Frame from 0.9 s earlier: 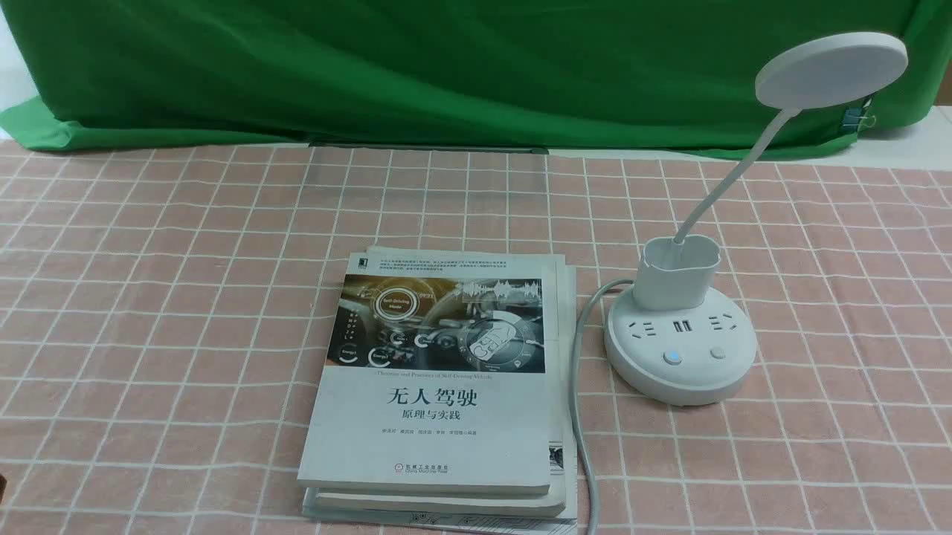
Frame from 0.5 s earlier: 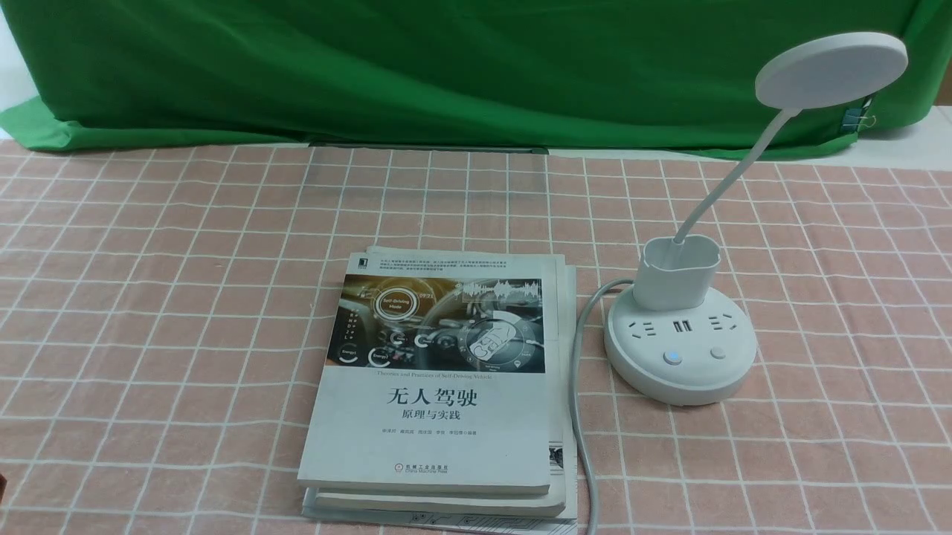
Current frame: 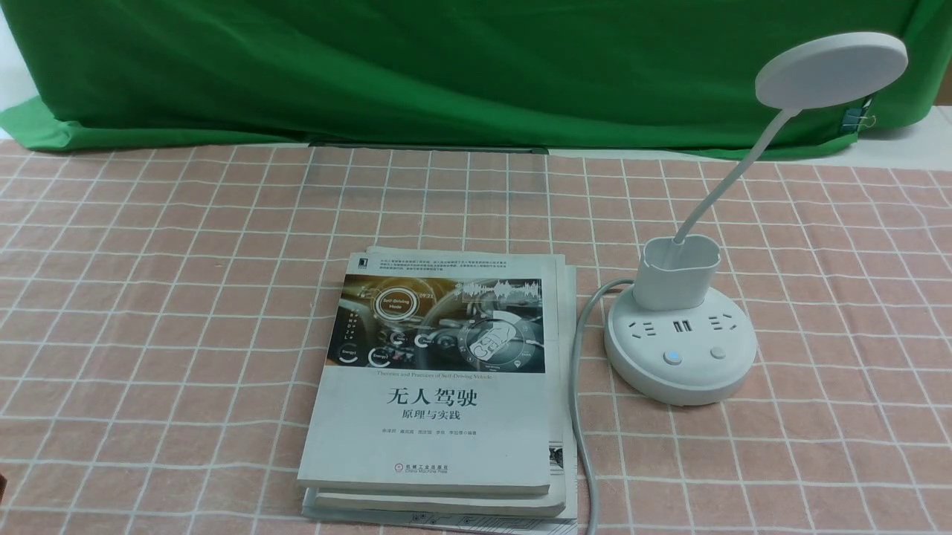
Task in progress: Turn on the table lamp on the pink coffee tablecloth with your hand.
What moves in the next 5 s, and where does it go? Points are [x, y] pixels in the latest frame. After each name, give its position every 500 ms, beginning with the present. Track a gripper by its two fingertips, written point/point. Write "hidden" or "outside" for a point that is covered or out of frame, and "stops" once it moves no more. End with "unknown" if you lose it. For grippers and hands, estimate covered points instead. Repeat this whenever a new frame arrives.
robot's right gripper: outside outside outside outside [879, 424]/[887, 424] [748, 347]/[751, 346] [719, 345]/[722, 344] [715, 350]/[718, 349] [714, 340]/[717, 339] [722, 313]/[725, 312] [777, 341]/[780, 340]

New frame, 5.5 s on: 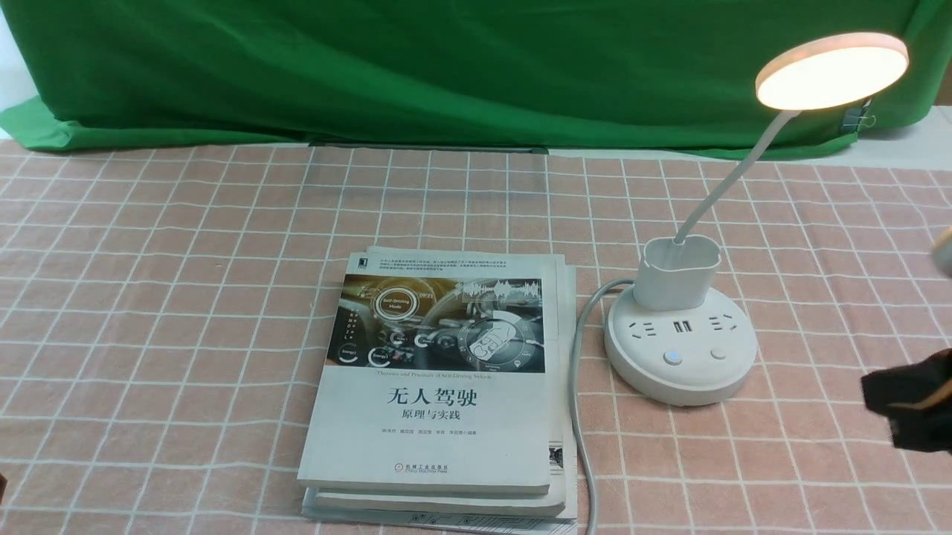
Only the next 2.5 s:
robot's right gripper: [875, 391]/[881, 390] outside outside outside stops

